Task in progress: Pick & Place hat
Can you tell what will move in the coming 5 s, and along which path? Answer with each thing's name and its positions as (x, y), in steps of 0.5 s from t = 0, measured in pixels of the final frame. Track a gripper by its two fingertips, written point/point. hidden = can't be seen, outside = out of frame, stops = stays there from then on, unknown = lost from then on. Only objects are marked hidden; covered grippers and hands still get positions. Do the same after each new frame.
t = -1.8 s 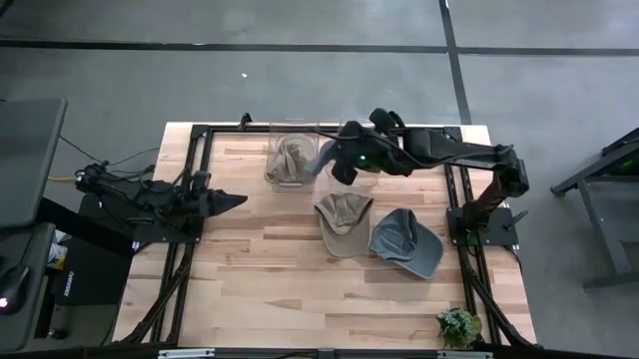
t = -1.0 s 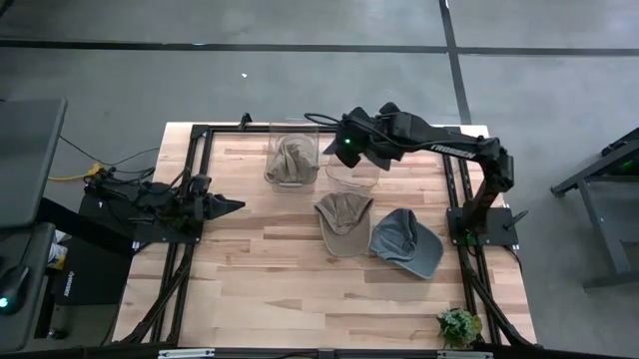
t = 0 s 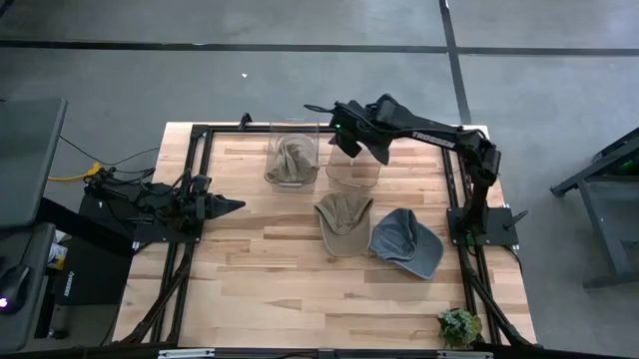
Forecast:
blue baseball cap: (361, 145) (360, 145) (360, 149) (359, 154) stops
robot's right gripper: (366, 123)/(367, 123) (361, 125)/(362, 124) (352, 140)/(353, 139) (349, 154)/(350, 153) (359, 165)/(360, 164) (351, 169)/(353, 167) (340, 165)/(347, 156) (326, 159)/(332, 151) (324, 170)/(327, 167) (335, 190)/(335, 190) (352, 221)/(352, 221)

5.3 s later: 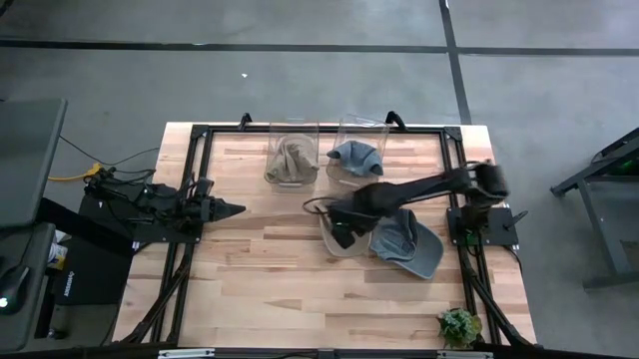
tan baseball cap: (345, 223) (345, 223) (345, 223) (345, 223) (345, 223) (345, 223) (345, 223) (345, 225) (344, 231) (339, 227) (330, 217)
robot's right gripper: (360, 227)/(361, 227) (382, 221)/(382, 221) (378, 227)/(378, 227) (368, 226)/(377, 223) (364, 211)/(376, 211) (354, 211)/(367, 212) (353, 214)/(365, 215) (358, 217)/(360, 217) (358, 220)/(358, 220) (356, 223)/(357, 223) (346, 217)/(346, 216)

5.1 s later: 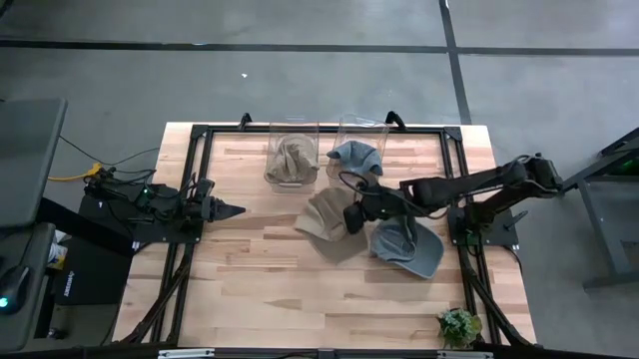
tan baseball cap: (329, 214) (323, 181) (318, 177) (305, 170) (295, 166) (293, 165) (296, 159) (300, 150) (303, 140) (307, 130) (310, 119)
robot's left gripper: (245, 210)/(244, 210) (245, 208)/(244, 205) (245, 206)/(243, 199) (244, 196)/(239, 184) (250, 191)/(244, 179) (262, 184)/(253, 172) (286, 173)/(277, 160) (290, 172)/(281, 159) (287, 160)/(277, 148) (283, 154)/(272, 144) (268, 138)/(270, 143)
robot's right gripper: (344, 212)/(344, 212) (345, 180)/(345, 180) (339, 166)/(339, 165) (326, 157)/(326, 156) (320, 150)/(321, 149) (321, 148)/(321, 148) (323, 141)/(323, 141) (326, 129)/(326, 128) (328, 124)/(329, 124) (333, 114)/(334, 113) (341, 108)/(341, 108)

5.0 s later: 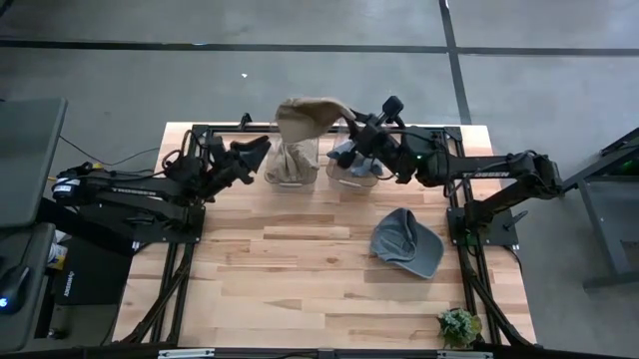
tan baseball cap: (310, 119) (307, 132) (303, 141) (298, 147) (294, 152) stops
robot's left gripper: (268, 138)/(270, 143) (268, 138)/(271, 146) (270, 141)/(272, 149) (273, 144)/(275, 151) (275, 147)/(275, 153) (284, 154)/(283, 158) (285, 155)/(285, 155) (286, 154)/(286, 154) (285, 152)/(285, 152) (280, 146)/(280, 146) (276, 142)/(276, 142)
robot's right gripper: (341, 108)/(341, 108) (335, 119)/(335, 118) (329, 127)/(330, 127) (320, 133)/(321, 133) (315, 138)/(315, 137) (314, 139)/(315, 138) (314, 139)/(315, 138) (314, 139)/(315, 139) (313, 143)/(317, 135) (326, 139)/(334, 124) (357, 136)/(365, 121)

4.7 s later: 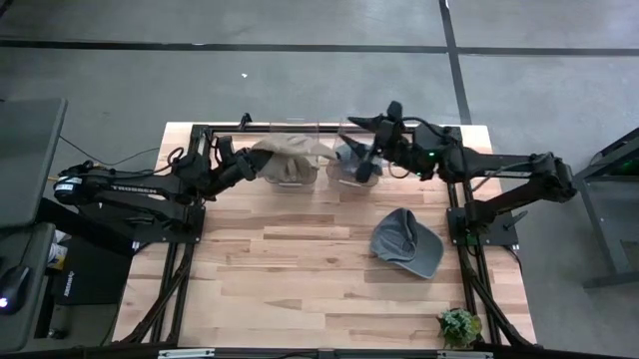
robot's left gripper: (278, 144)/(278, 144) (278, 138)/(278, 138) (272, 122)/(272, 122) (282, 122)/(282, 122) (286, 125)/(286, 125) (284, 127)/(284, 127) (282, 131)/(282, 131) (277, 132)/(281, 130) (269, 137)/(273, 134) (259, 137)/(263, 134) (259, 139)/(262, 135)
robot's right gripper: (340, 134)/(348, 119) (358, 139)/(366, 124) stops

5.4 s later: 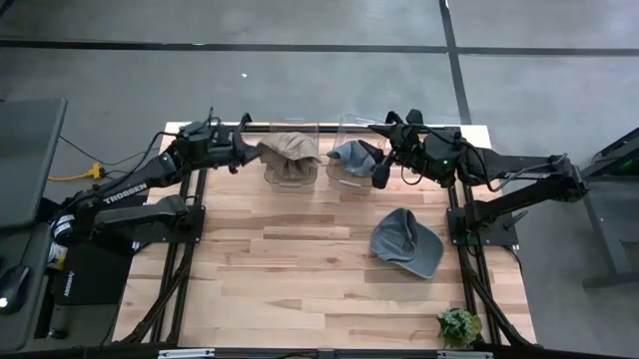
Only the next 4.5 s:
robot's left gripper: (266, 149)/(266, 149) (270, 161)/(270, 161) (278, 159)/(278, 159) (275, 150)/(275, 150) (271, 142)/(271, 142) (264, 134)/(264, 134) (274, 148)/(274, 148) (260, 129)/(260, 129) (270, 133)/(270, 133) (277, 152)/(277, 152)

